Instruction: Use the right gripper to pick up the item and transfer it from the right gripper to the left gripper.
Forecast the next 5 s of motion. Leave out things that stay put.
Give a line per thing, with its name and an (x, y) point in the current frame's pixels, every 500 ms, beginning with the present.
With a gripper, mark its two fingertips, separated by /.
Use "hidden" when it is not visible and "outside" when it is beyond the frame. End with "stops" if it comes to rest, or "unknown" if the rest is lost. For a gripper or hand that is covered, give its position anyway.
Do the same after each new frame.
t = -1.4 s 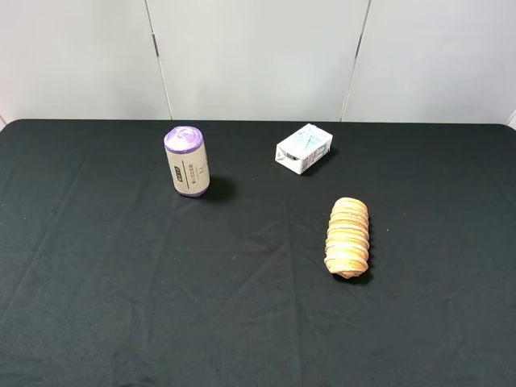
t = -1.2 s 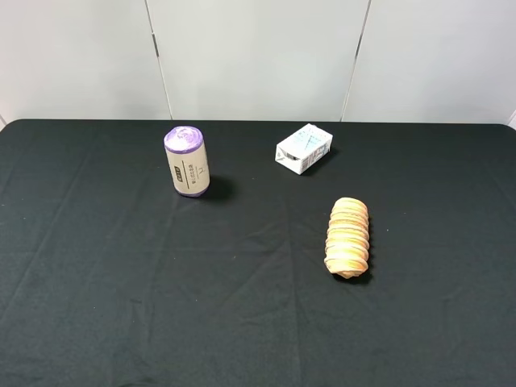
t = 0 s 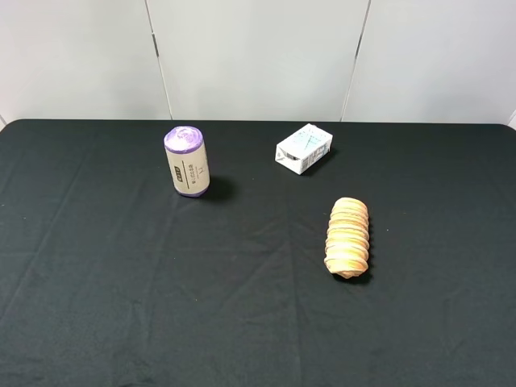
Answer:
right gripper: outside outside (413, 156)/(482, 148) (398, 170)/(466, 162) (372, 192)/(439, 185) (347, 215)/(412, 208) (331, 240)/(393, 233) (327, 265)/(385, 257) (333, 277)/(381, 269) (342, 277)/(376, 269) (348, 275)/(371, 268)

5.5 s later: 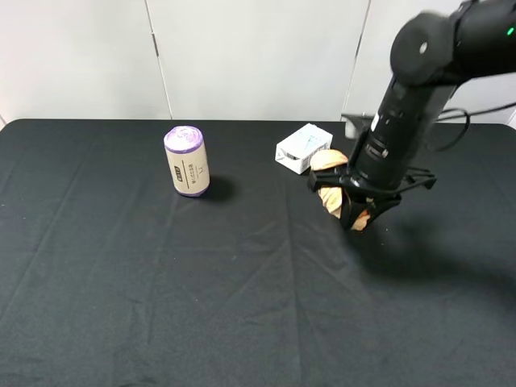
ridged bread roll: (340, 189) (346, 185) (356, 179) (358, 163) (339, 170) (314, 191) (307, 193) (299, 197) (282, 194) (257, 179) (232, 169)
right gripper: (347, 231)/(367, 224) (363, 227)/(382, 216) (379, 225)/(394, 213) (386, 211)/(399, 200) (380, 216)/(389, 203) (366, 226)/(370, 208) (359, 228)/(363, 210) (351, 233)/(355, 214) (334, 235)/(340, 215) (311, 229)/(318, 210) (286, 226)/(296, 208)
left gripper: outside outside outside outside outside outside outside (104, 229)/(96, 234) (167, 179)/(153, 190) (184, 117)/(154, 146) (191, 91)/(153, 127)

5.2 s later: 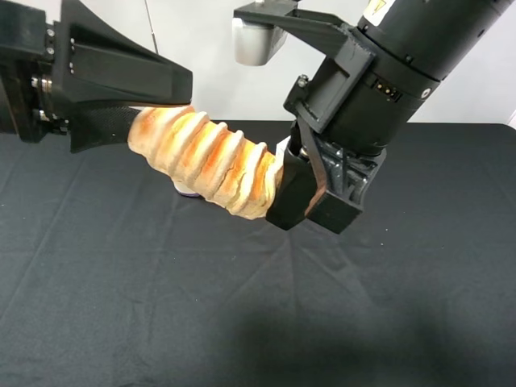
ridged bread roll: (222, 166) (211, 155) (208, 155) (208, 156) (206, 159) (206, 160) (206, 161) (207, 162) (205, 170) (204, 176) (204, 176)
right gripper: (277, 226)/(286, 207) (264, 213)/(274, 196) (260, 213)/(271, 196) (254, 219)/(271, 194) (240, 232)/(270, 191) (279, 261)/(306, 211) outside outside outside outside outside
left gripper: (191, 88)/(153, 125) (192, 105)/(156, 142) (185, 109)/(158, 137) (174, 115)/(161, 130) (173, 117)/(160, 131) (173, 118)/(160, 131) (173, 118)/(160, 132) (173, 119)/(160, 133) (172, 127)/(160, 139) (172, 134)/(159, 145) (172, 134)/(159, 145)

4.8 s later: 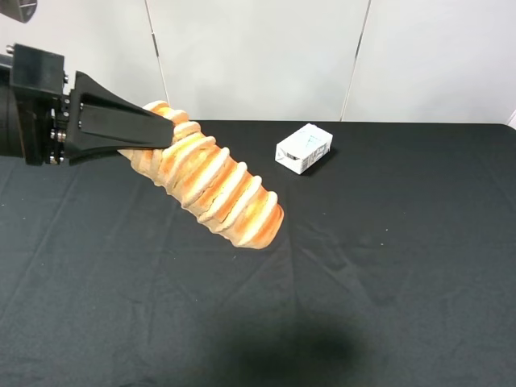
ridged bread roll: (204, 176) (204, 177) (204, 177) (203, 177) (187, 122) (119, 114) (48, 172) (61, 211) (76, 222) (81, 223) (83, 213)
left gripper: (172, 134)/(159, 145) (172, 135)/(159, 146) (172, 135)/(159, 147) (172, 135)/(159, 147) (157, 81)/(145, 94) (100, 79)/(87, 87) (38, 136)/(21, 136) (59, 182)/(41, 177) (80, 196)/(62, 190) (96, 201)/(71, 192) (111, 206)/(44, 184)

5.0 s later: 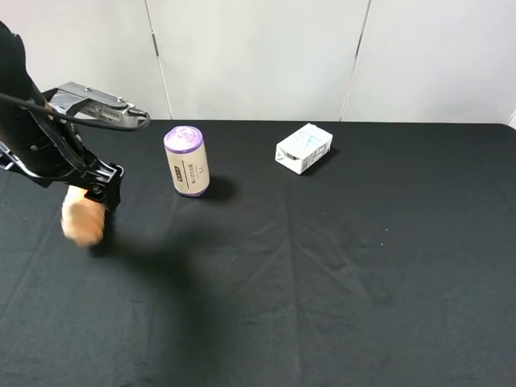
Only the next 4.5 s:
ridged bread roll: (84, 212) (71, 219) (67, 221) stops
left gripper: (112, 208)/(45, 186) (103, 187)/(30, 163) (79, 166)/(9, 141) outside outside outside outside outside outside outside

